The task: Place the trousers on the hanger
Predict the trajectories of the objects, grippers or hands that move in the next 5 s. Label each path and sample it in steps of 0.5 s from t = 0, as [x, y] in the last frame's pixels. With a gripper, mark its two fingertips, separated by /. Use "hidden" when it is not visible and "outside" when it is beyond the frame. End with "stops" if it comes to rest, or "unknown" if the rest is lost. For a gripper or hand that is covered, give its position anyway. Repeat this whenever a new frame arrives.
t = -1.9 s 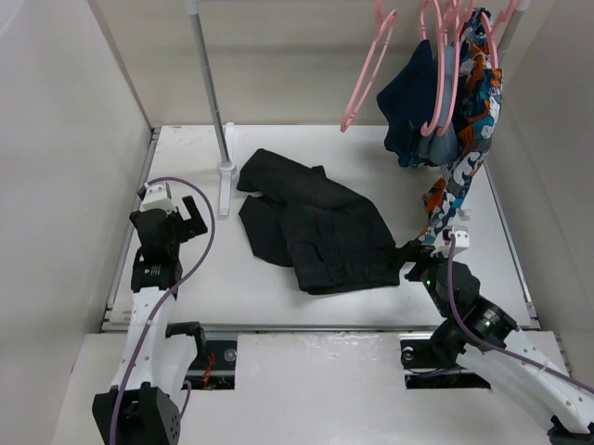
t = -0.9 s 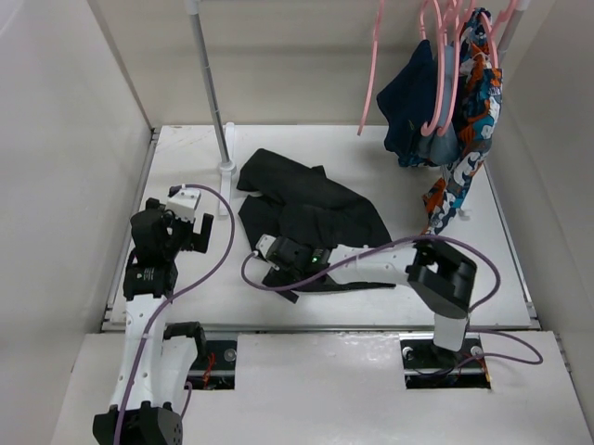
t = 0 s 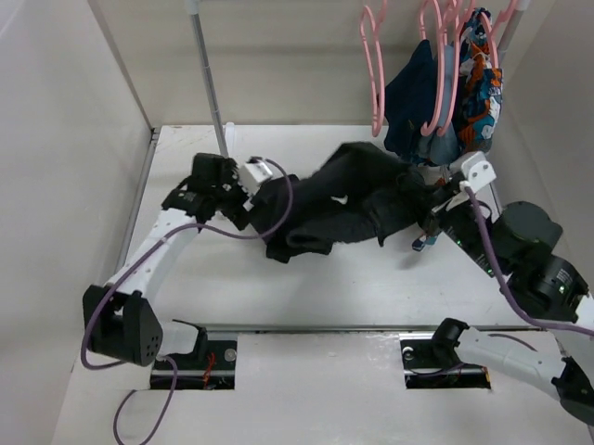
black trousers: [339, 201] [342, 232] [308, 204] [286, 199] [268, 218] [268, 225] [276, 224] [272, 225] [274, 226] [271, 225] [263, 205]
robot's left gripper: [234, 189]/[255, 216] [284, 241]/[290, 273] [235, 214]/[236, 215] [164, 151]/[188, 175] [166, 249]/[184, 273] [116, 262]/[144, 282] [133, 266]/[135, 267] [149, 293]/[159, 306] [128, 208]/[155, 227] [146, 241]/[149, 243] [124, 178]/[126, 180]
robot's right gripper: [400, 186]/[403, 183] [399, 213]/[402, 211] [384, 197]/[387, 195] [371, 143]/[374, 141] [382, 216]/[415, 200] [364, 212]/[395, 203] [373, 222]/[397, 204] [361, 191]/[388, 170] [361, 209]/[380, 187] [368, 204]/[369, 202] [395, 148]/[395, 148]

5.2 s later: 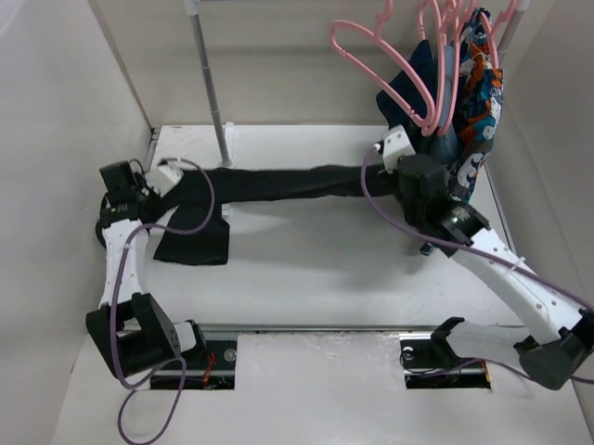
black trousers: [260, 197] [271, 222] [285, 222] [284, 222] [284, 221] [282, 218] [284, 223] [291, 242] [295, 253] [300, 264] [300, 264]
robot's left gripper: [131, 198]/[135, 201] [130, 286]/[141, 301] [135, 219]/[159, 229] [160, 229]/[162, 230] [151, 221]/[153, 222] [140, 200]/[142, 201] [148, 263]/[157, 271] [126, 239]/[141, 250] [126, 307]/[141, 313] [121, 250]/[140, 258] [223, 227]/[242, 242]
robot's right gripper: [402, 171]/[407, 169] [381, 240]/[412, 237] [387, 236]/[411, 257] [395, 243]/[409, 267] [403, 230]/[418, 253] [417, 194]/[419, 196] [438, 236]/[439, 237] [445, 251]/[446, 253] [461, 241]/[465, 245] [473, 209]/[496, 228] [412, 212]/[440, 221]

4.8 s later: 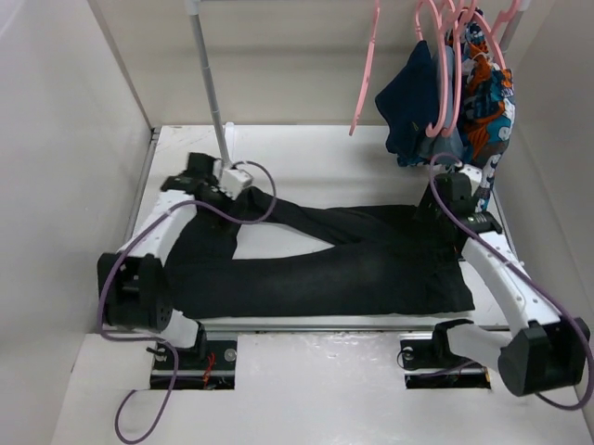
robot's left gripper: [212, 215]/[230, 230] [224, 232]/[228, 235] [188, 187]/[190, 188] [175, 242]/[180, 265] [142, 188]/[167, 200] [135, 211]/[162, 213] [147, 214]/[149, 214] [127, 201]/[144, 205] [136, 220]/[156, 221] [151, 219]/[153, 219] [109, 203]/[112, 204]
robot's right gripper: [423, 211]/[448, 221] [401, 204]/[429, 213] [412, 213]/[412, 213] [414, 213]/[415, 213] [400, 208]/[429, 210] [414, 205]/[444, 209] [418, 208]/[422, 208] [424, 201]/[427, 201] [422, 200]/[425, 200] [426, 194]/[429, 194] [442, 207]/[445, 207]

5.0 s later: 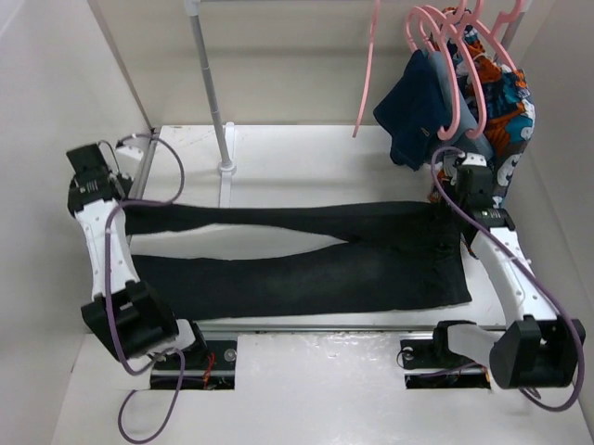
black trousers: [301, 262] [297, 280] [292, 287] [292, 290] [292, 289] [290, 279] [290, 256] [290, 244] [289, 244] [288, 245] [291, 248]
robot's left gripper: [109, 203]/[112, 204] [114, 278]/[117, 279] [100, 280]/[103, 282] [81, 301]/[103, 313] [121, 299]/[140, 309] [133, 272]/[149, 280] [130, 245]/[149, 259] [118, 279]/[139, 296] [123, 290]/[124, 291] [103, 237]/[105, 238] [115, 260]/[116, 261]
robot's right gripper: [442, 207]/[445, 207] [438, 248]/[441, 249] [440, 253]/[444, 256] [461, 238]/[482, 255] [391, 251]/[400, 252] [375, 242]/[384, 243] [380, 202]/[411, 202] [397, 212]/[426, 220] [404, 223]/[405, 224] [418, 198]/[420, 198] [428, 216]/[430, 216]

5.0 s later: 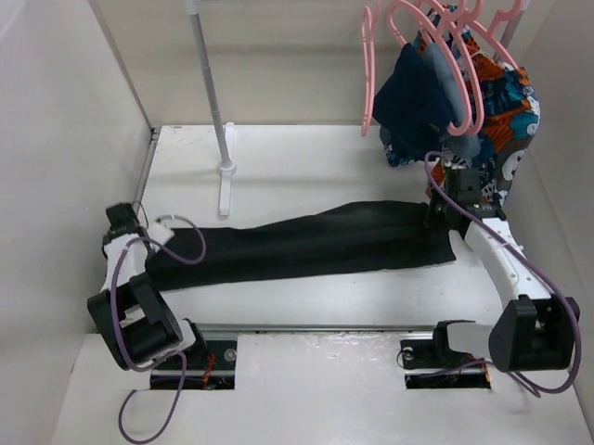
black trousers: [291, 248] [283, 258] [281, 260] [281, 260] [281, 260] [284, 258] [282, 262] stops
robot's left gripper: [118, 271]/[119, 272] [114, 303]/[115, 305] [105, 293]/[106, 295] [106, 294]/[108, 296] [106, 291]/[108, 293] [110, 278]/[111, 279] [105, 282]/[111, 287] [79, 256]/[97, 268] [113, 290]/[128, 299] [117, 288]/[133, 294] [95, 216]/[134, 217]
robot's right gripper: [427, 222]/[430, 222] [419, 241]/[447, 250] [438, 221]/[467, 240] [419, 224]/[430, 252] [420, 244]/[422, 259] [439, 213]/[440, 214] [443, 254]/[462, 278] [460, 223]/[472, 232] [422, 243]/[433, 249] [429, 229]/[458, 244] [422, 257]/[444, 277]

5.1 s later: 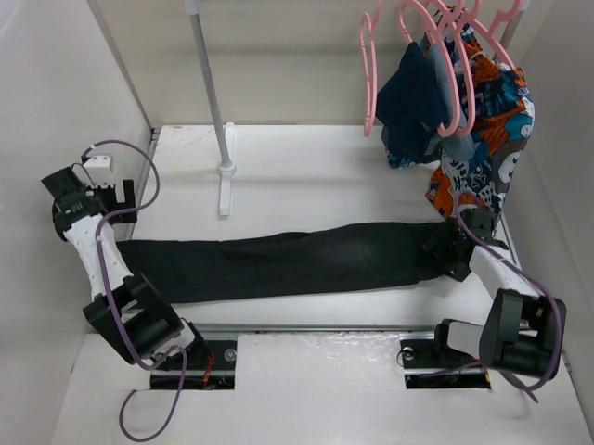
black trousers: [281, 265] [292, 261] [322, 259] [326, 258] [314, 256] [308, 258] [292, 264] [279, 260] [259, 254] [254, 255] [251, 257]
robot's left gripper: [95, 211]/[134, 210] [71, 162]/[117, 165] [150, 226]/[172, 230] [183, 249]/[203, 257] [180, 247]/[200, 254] [178, 246]/[200, 254] [176, 245]/[198, 253] [183, 251]/[190, 253] [184, 251]/[191, 254] [164, 250]/[191, 255] [131, 239]/[164, 238]
robot's right gripper: [422, 252]/[443, 271] [434, 252]/[435, 253] [500, 209]/[502, 211] [472, 186]/[475, 187] [388, 194]/[390, 193] [419, 231]/[421, 231] [391, 256]/[393, 256] [277, 212]/[280, 211] [218, 221]/[220, 220] [206, 235]/[208, 233] [184, 292]/[192, 256]

